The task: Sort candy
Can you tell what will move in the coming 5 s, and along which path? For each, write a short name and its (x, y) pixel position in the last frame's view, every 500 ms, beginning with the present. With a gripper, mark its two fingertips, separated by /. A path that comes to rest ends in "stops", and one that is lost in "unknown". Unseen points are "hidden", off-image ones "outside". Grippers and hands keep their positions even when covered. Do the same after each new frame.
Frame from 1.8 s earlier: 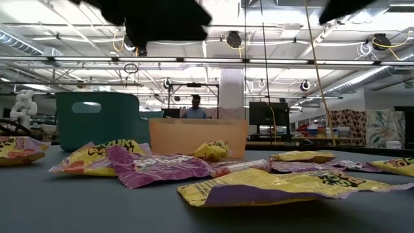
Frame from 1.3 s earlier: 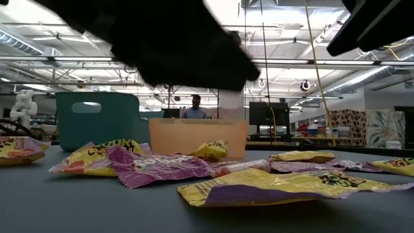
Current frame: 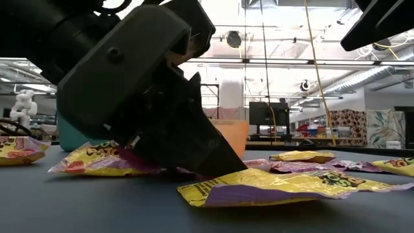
pink candy roll: (239, 169) (248, 102) (256, 35) hidden hidden hidden hidden hidden hidden (205, 19) (204, 67)
purple candy packet: (162, 166) (158, 167) (154, 169) stops
robot's left gripper: (230, 173)/(241, 179) (230, 168)/(232, 170) (236, 38)/(238, 34) outside outside outside outside outside outside (199, 18)/(202, 19) (197, 74)/(200, 75)
robot's right gripper: (380, 33)/(346, 48) (380, 32)/(345, 48) (361, 29)/(335, 41) (307, 37)/(299, 36) (275, 64)/(273, 58) (292, 90)/(284, 78) (291, 102)/(285, 88) (294, 102)/(287, 89) (297, 104)/(291, 92) stops

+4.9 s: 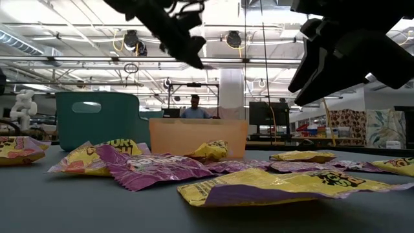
pink candy roll: hidden hidden hidden hidden hidden hidden hidden hidden (401, 116) (360, 52) hidden
robot's left gripper: (199, 66)/(201, 67) (196, 104)/(198, 104) (194, 114)/(199, 114) (202, 91)/(208, 87) (192, 64)/(192, 56) (176, 49)/(175, 38) (163, 51)/(161, 38) (166, 50)/(165, 39) (166, 50)/(165, 39) (172, 44)/(171, 33) (179, 35)/(179, 29)
robot's right gripper: (296, 103)/(291, 92) (296, 103)/(291, 91) (302, 104)/(296, 93) outside outside outside outside outside outside (384, 42)/(383, 43) outside

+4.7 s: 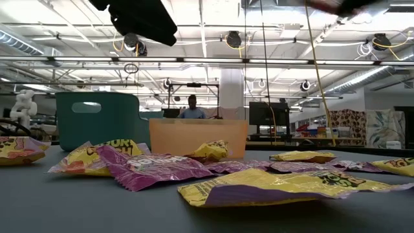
pink candy roll: (332, 9) hidden (285, 23) (277, 28) (276, 28) (273, 32) (263, 39) (253, 49) (232, 76) (227, 99) (224, 118)
robot's left gripper: (175, 42)/(175, 32) (182, 13)/(180, 7) (178, 4)/outside (180, 5)/outside (179, 5)/outside (178, 8)/(180, 5) (175, 16)/(176, 15) (174, 34)/(175, 36) (153, 45)/(157, 46) (153, 36)/(155, 34) (154, 36)/(156, 34)
robot's right gripper: (337, 11)/(337, 12) outside (297, 26)/(296, 24) (289, 31)/(288, 29) (287, 30)/(287, 28) (281, 33)/(283, 33) (267, 42)/(269, 43) (256, 52)/(258, 53) (236, 77)/(238, 77) (230, 101)/(231, 102) (229, 120)/(231, 120)

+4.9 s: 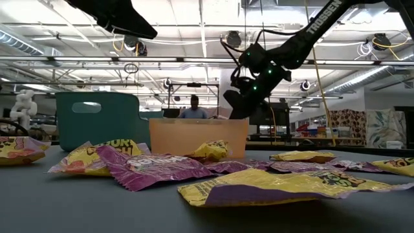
yellow Sour Patch packet: (18, 150) (18, 150) (18, 150) (18, 150) (18, 150) (17, 149) (16, 148) (23, 133) (43, 98) (129, 21) (141, 27)
robot's left gripper: (154, 36)/(156, 34) (154, 37)/(156, 34) (155, 36)/(157, 32) (124, 70)/(122, 62) (58, 103)/(43, 93) (33, 128)/outside outside outside (43, 98)/(41, 97) (123, 21)/(123, 21) (138, 23)/(138, 25)
robot's right gripper: (229, 120)/(230, 120) (228, 121)/(231, 121) (231, 85)/(235, 87) (233, 66)/(238, 70) (210, 58)/(215, 62) (208, 96)/(213, 98) (207, 92)/(211, 93) (207, 91)/(211, 93) (206, 93)/(210, 94) (201, 97)/(205, 96) (204, 109)/(206, 104)

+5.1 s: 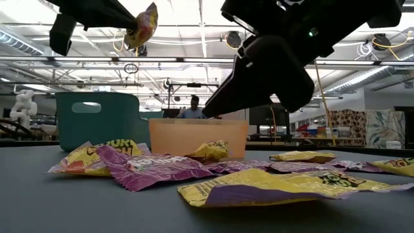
yellow Sour Patch packet: (143, 28) (144, 30) (147, 30) (150, 29) (153, 28) (155, 27) (155, 28) (140, 58) (131, 76) hidden hidden
robot's left gripper: (138, 23)/(138, 25) (140, 25)/(139, 27) (143, 28)/(143, 29) (145, 32)/(145, 32) (148, 30)/(148, 30) (149, 29)/(149, 28) (148, 30)/(149, 30) (142, 45)/(142, 45) (122, 87)/(123, 87) (118, 109)/(122, 109) (144, 91)/(148, 89)
robot's right gripper: (206, 112)/(208, 107) (207, 113)/(210, 108) (217, 106)/(219, 103) (309, 95)/(305, 94) (333, 117)/(329, 113) (312, 143)/(309, 135) (315, 164)/(312, 155) (315, 165)/(312, 156) (314, 162)/(310, 154) (309, 155)/(306, 147) (311, 145)/(307, 137)

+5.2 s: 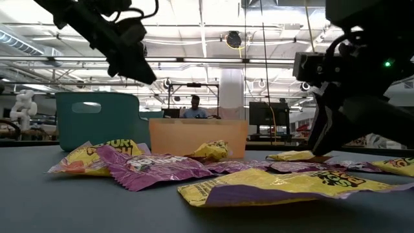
yellow Sour Patch packet: (299, 157) (294, 154) (288, 132) (280, 97) (271, 60) (263, 13) (261, 2) (261, 2) (261, 3) (260, 2) (252, 1)
robot's left gripper: (151, 83)/(155, 79) (159, 62)/(161, 58) (158, 58)/(160, 53) (175, 39)/(175, 32) (201, 30)/(200, 22) (202, 26)/(201, 18) (205, 6)/outside outside outside outside outside
robot's right gripper: (314, 153)/(309, 145) (312, 166)/(309, 158) (306, 153)/(306, 153) (290, 79)/(290, 79) (284, 42)/(284, 42) outside outside outside outside outside (303, 23)/(303, 28)

